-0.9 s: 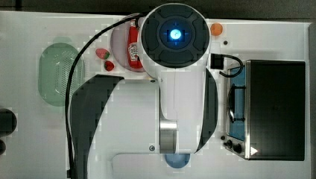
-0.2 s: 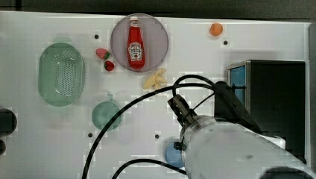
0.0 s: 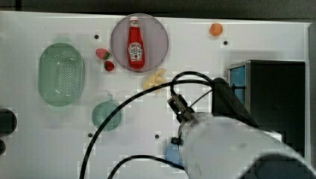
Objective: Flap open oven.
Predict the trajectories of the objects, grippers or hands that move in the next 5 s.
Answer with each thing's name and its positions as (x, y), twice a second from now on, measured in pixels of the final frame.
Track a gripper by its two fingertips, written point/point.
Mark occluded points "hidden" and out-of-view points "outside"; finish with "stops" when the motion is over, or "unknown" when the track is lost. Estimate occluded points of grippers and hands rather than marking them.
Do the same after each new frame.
blue toaster oven door: (236, 103) (236, 103) (236, 103) (236, 103) (236, 103) (236, 103) (236, 103) (235, 103) (226, 103) (217, 102) (210, 101)
gripper: (199, 137)/(179, 108) (182, 125)/(175, 116) (208, 126)/(199, 119) (246, 120)/(235, 117) (256, 114)/(246, 112) (245, 113)/(237, 112) (245, 108)/(237, 107) (241, 107)/(233, 106) (225, 104)/(217, 104) (206, 102)/(200, 103) (195, 104)/(189, 105)

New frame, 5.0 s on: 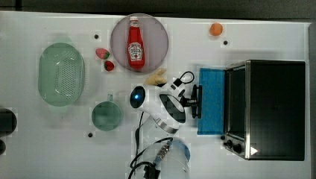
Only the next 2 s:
gripper: (195, 104)/(189, 105) (191, 103)/(186, 103) (179, 81)/(173, 78) (170, 77)/(162, 69) (190, 94)/(182, 84)

